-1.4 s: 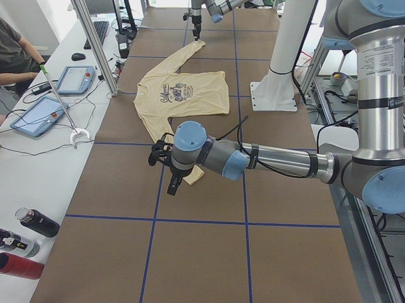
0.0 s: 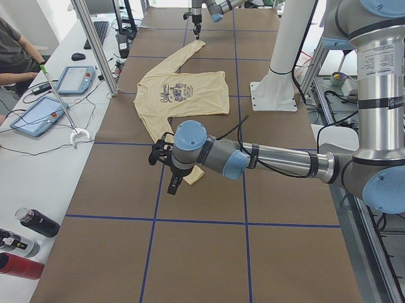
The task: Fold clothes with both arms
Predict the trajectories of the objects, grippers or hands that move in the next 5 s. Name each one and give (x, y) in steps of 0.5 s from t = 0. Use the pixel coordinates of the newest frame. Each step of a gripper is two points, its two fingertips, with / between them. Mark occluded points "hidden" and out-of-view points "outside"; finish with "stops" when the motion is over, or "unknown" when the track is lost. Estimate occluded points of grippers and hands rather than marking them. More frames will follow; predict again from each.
robot's right gripper: (198, 40)/(198, 40) (197, 40)/(198, 38) (196, 40)/(199, 37) (197, 41)/(199, 38) (198, 41)/(198, 41) (196, 38)/(196, 37) (191, 44)/(191, 43) (178, 53)/(179, 53) (167, 64)/(167, 64) (165, 78)/(165, 78) (169, 87)/(169, 87)

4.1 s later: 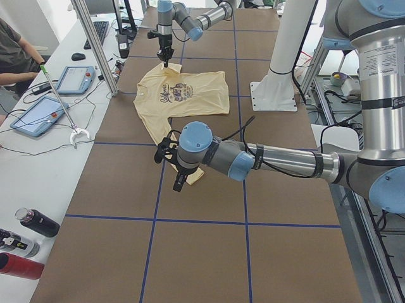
robot's left gripper: (178, 186)/(187, 166) (178, 186)/(187, 166) (179, 187)/(187, 167) (179, 187)/(187, 167) (179, 186)/(187, 166) (174, 169)/(181, 150) (172, 180)/(178, 164) (182, 185)/(186, 172) (186, 186)/(190, 176) stops
robot's right gripper: (166, 66)/(167, 66) (165, 80)/(166, 79) (169, 88)/(169, 88) (171, 94)/(171, 94) (171, 97)/(174, 95) (172, 91)/(179, 87) (178, 72)/(184, 69) (180, 64)/(187, 61) (180, 62)/(187, 60) (181, 59)/(188, 56) (182, 57)/(188, 55)

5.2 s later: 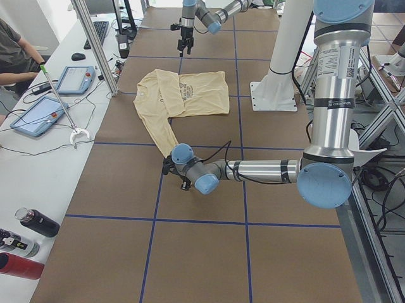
yellow long-sleeved shirt: (176, 104) (176, 103) (176, 103) (176, 102) (177, 100) (177, 99) (178, 97) stops
robot's left gripper: (189, 186)/(192, 177) (189, 187)/(191, 179) (190, 179)/(190, 179) (188, 149)/(188, 149) (175, 106)/(175, 106) (172, 81)/(172, 81) (172, 67)/(172, 67) (174, 60)/(174, 60) (175, 59)/(175, 59) (176, 64)/(176, 63) (177, 64)/(178, 56)
robot's right gripper: (182, 57)/(188, 55) (182, 57)/(188, 55) (182, 57)/(189, 55) (179, 49)/(187, 47) (180, 40)/(187, 38) (180, 36)/(187, 34) (180, 34)/(187, 32) stops

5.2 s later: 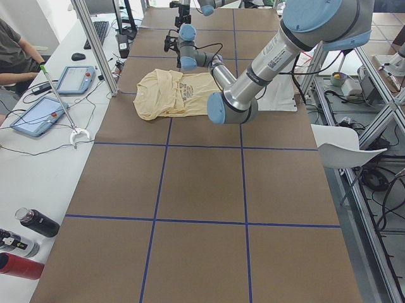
robot's left gripper: (178, 65)/(180, 54) (186, 74)/(189, 59) (190, 83)/(193, 69) (190, 91)/(192, 76) (191, 92)/(192, 77) (191, 92)/(192, 77) (193, 96)/(192, 81) (210, 109)/(205, 96) (227, 114)/(223, 104) stops
robot's right gripper: (179, 33)/(186, 31) (187, 47)/(196, 45) (204, 62)/(213, 61) (217, 72)/(226, 71) (219, 73)/(226, 72) (220, 72)/(225, 72) (223, 70)/(223, 70) stops

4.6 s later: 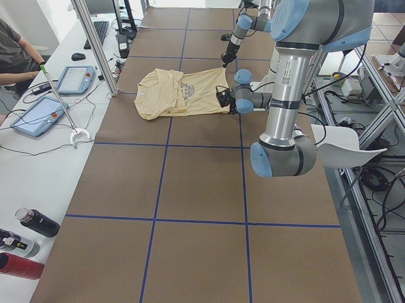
robot's left gripper: (229, 114)/(226, 106) (229, 113)/(225, 106) (228, 113)/(225, 108) (226, 108)/(226, 108) (232, 104)/(232, 104) (245, 92)/(245, 92) (231, 84)/(231, 84) (201, 90)/(201, 90) (186, 98)/(186, 98) (178, 104)/(178, 104) (173, 110)/(173, 109)
robot's right gripper: (224, 67)/(224, 67) (224, 67)/(224, 67) (224, 67)/(224, 67) (224, 67)/(224, 67) (227, 64)/(227, 64) (236, 59)/(236, 59) (225, 53)/(225, 53) (202, 54)/(202, 54) (182, 53)/(183, 53) (166, 58)/(166, 58) (165, 65)/(165, 65)

